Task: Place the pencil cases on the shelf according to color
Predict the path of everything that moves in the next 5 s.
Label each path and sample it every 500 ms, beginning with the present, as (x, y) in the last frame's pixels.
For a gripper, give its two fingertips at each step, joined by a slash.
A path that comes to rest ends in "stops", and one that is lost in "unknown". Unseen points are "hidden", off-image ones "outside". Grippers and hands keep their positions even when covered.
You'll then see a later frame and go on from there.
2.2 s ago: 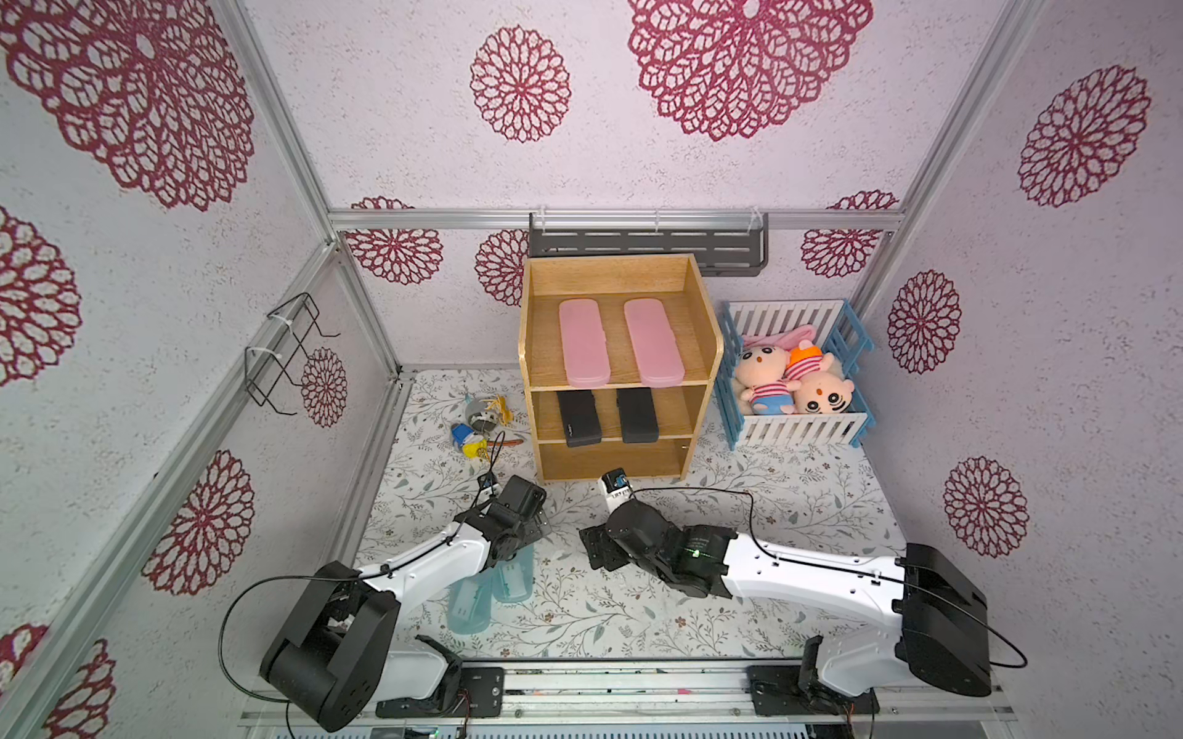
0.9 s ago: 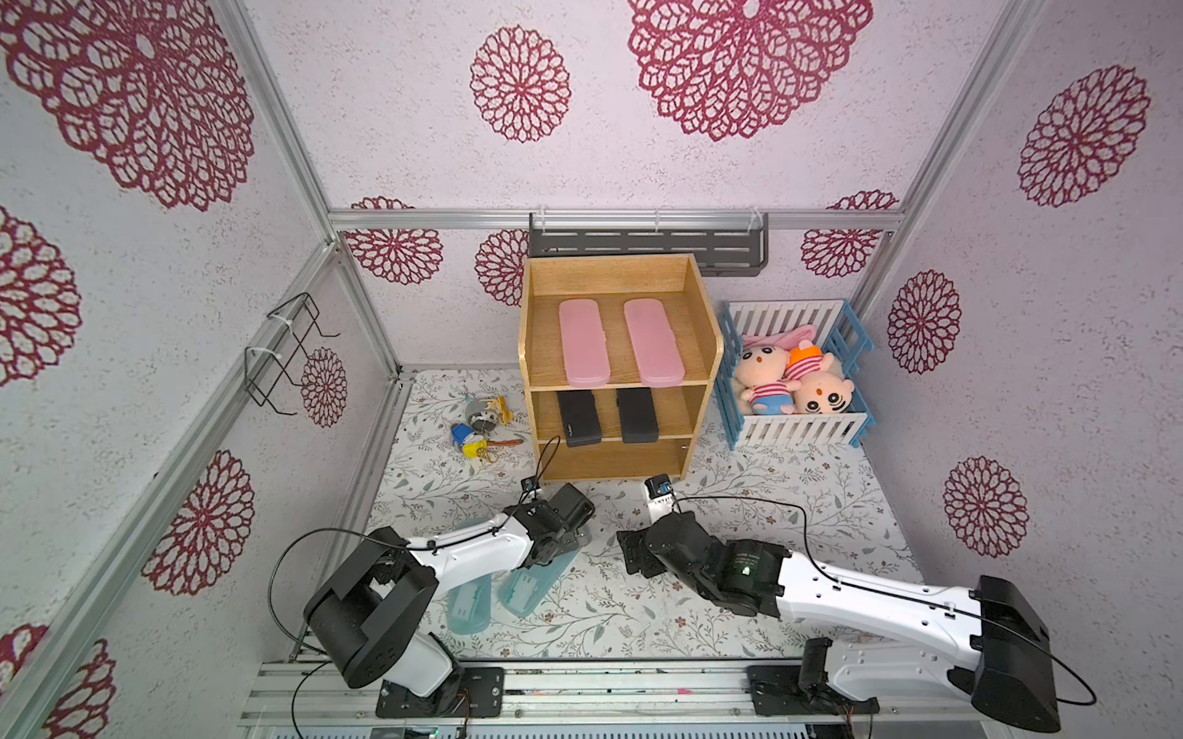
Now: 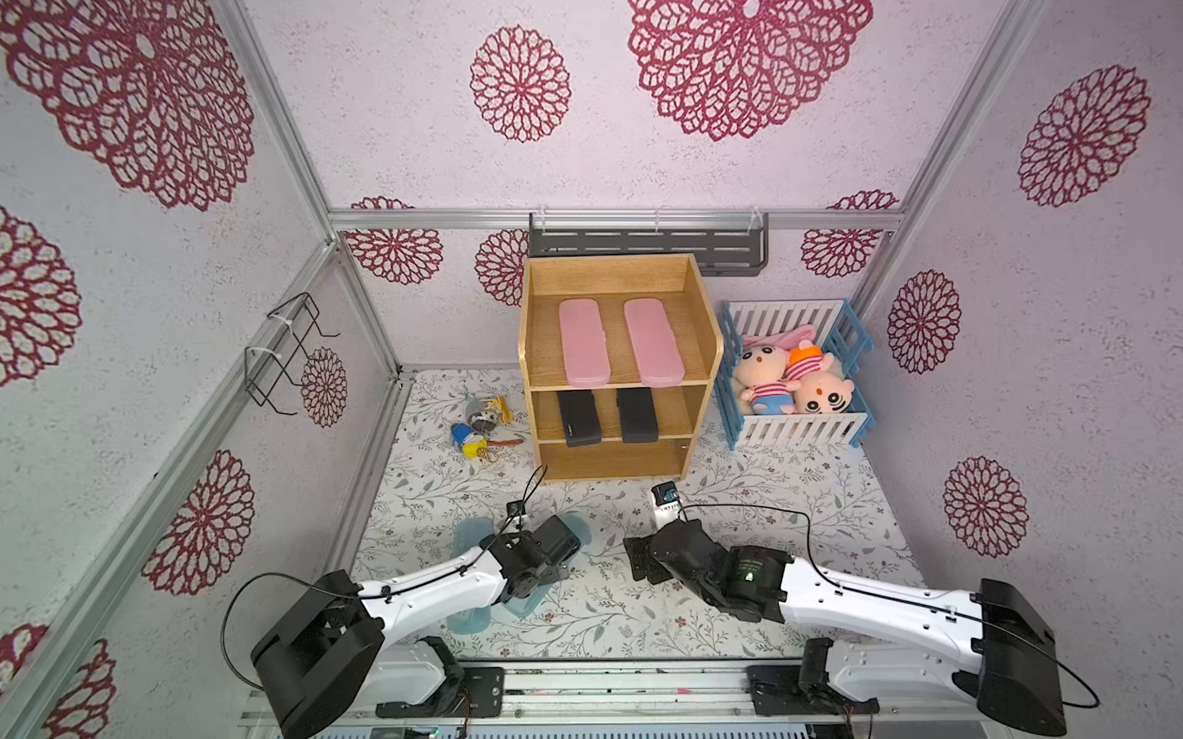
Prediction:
translucent teal pencil case: (547, 565) (566, 564) (584, 564) (589, 565) (584, 564) (579, 563) (583, 565) (588, 566) (617, 572) (664, 580) (663, 578)
robot's left gripper: (507, 572)/(555, 560) (561, 565)/(607, 555) (519, 544)/(565, 524) (459, 557)/(504, 528) (451, 562)/(494, 532) (457, 563)/(500, 533) (445, 565)/(487, 533) (435, 570)/(475, 535) (442, 572)/(481, 538) (456, 570)/(496, 538) (457, 568)/(497, 536)
robot's right gripper: (625, 543)/(668, 529) (643, 534)/(689, 523) (631, 549)/(677, 545) (560, 579)/(608, 571) (548, 584)/(596, 573) (612, 588)/(660, 581) (561, 557)/(610, 552) (551, 566)/(599, 557) (601, 579)/(649, 570) (636, 575)/(686, 573) (643, 617)/(693, 612)

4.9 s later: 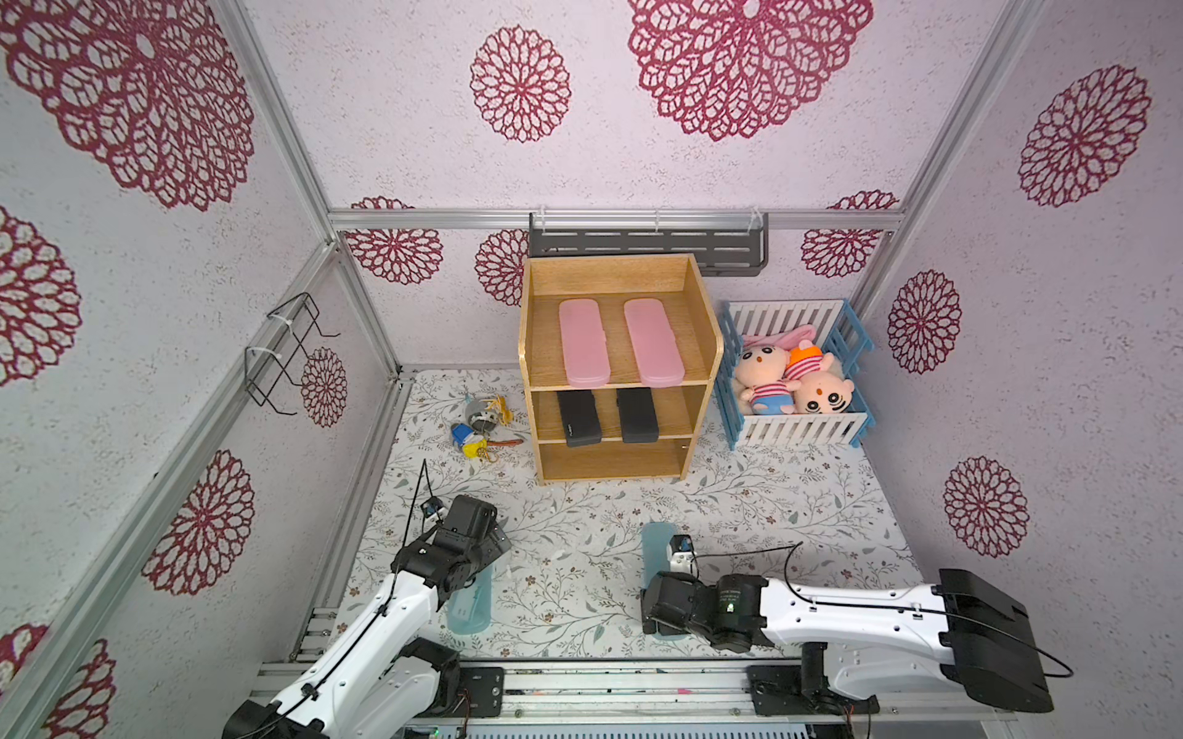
translucent teal pencil case: (664, 578) (662, 578) (654, 551) (654, 511) (651, 491) (651, 491) (650, 490) (647, 485) (645, 482) (645, 482) (648, 473)
robot's right gripper: (643, 606)/(693, 603) (638, 622)/(687, 616) (645, 616)/(685, 612) (638, 545)/(676, 542) (632, 523)/(676, 519) (645, 528)/(684, 524) (648, 556)/(670, 553) (645, 523)/(668, 520) (641, 512)/(664, 508) (643, 541)/(664, 537) (645, 522)/(665, 519)

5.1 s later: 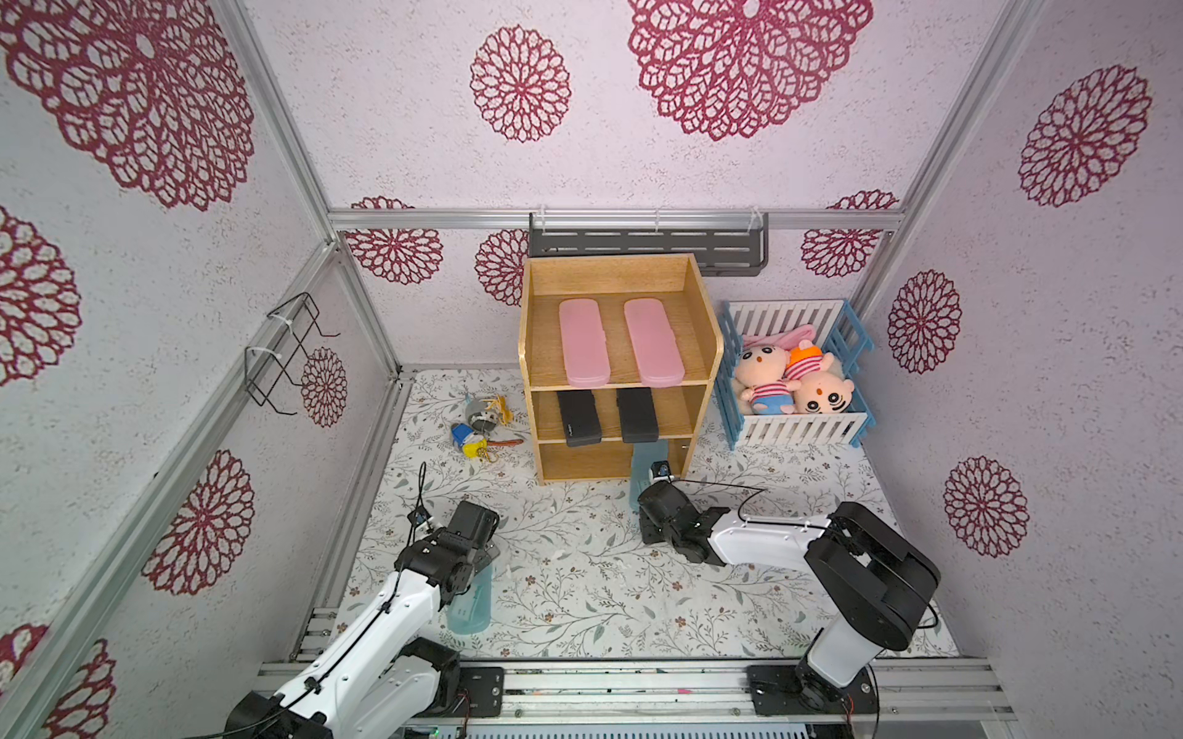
translucent teal pencil case: (471, 575) (471, 575) (484, 570) (540, 550) (563, 537) (558, 536) (559, 536) (577, 527) (579, 485) (580, 465) (580, 465)
robot's left gripper: (437, 581)/(479, 546) (437, 585)/(479, 551) (453, 585)/(494, 554) (535, 558)/(577, 535) (486, 557)/(530, 529) (441, 578)/(483, 543) (437, 582)/(480, 547) (427, 584)/(471, 548) (429, 575)/(474, 540) stops
robot's right gripper: (644, 514)/(664, 511) (642, 509)/(666, 505) (631, 541)/(667, 532) (650, 538)/(693, 528) (616, 562)/(654, 539) (579, 575)/(609, 541) (572, 575)/(599, 544) (597, 571)/(626, 547) (597, 535)/(630, 520) (567, 495)/(607, 490) (575, 500)/(618, 495)

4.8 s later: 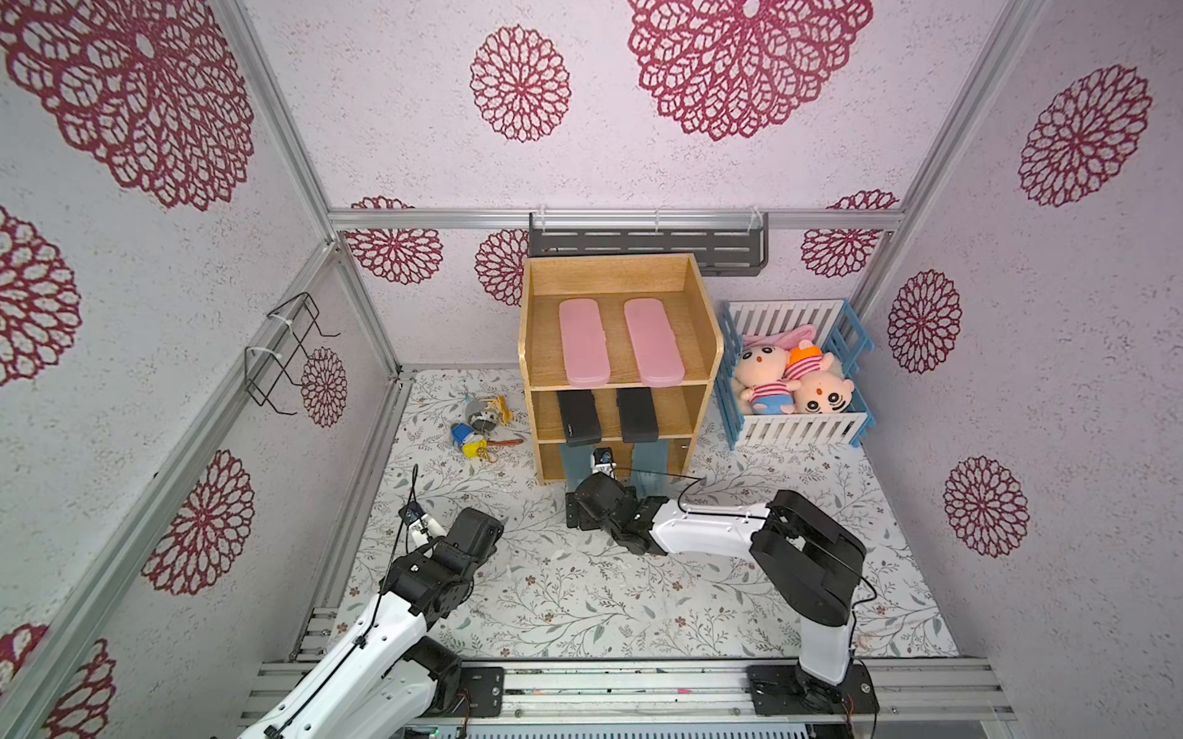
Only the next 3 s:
robot's left gripper: (428, 569)/(471, 535) (430, 563)/(474, 529) (426, 563)/(471, 530) (413, 531)/(462, 502) (362, 505)/(409, 474) (395, 477)/(440, 458) (395, 466)/(441, 448)
robot's right gripper: (569, 500)/(613, 495) (605, 528)/(621, 525) (570, 501)/(585, 498) (602, 509)/(648, 499) (751, 466)/(803, 476) (765, 457)/(815, 469) (763, 454)/(812, 463)

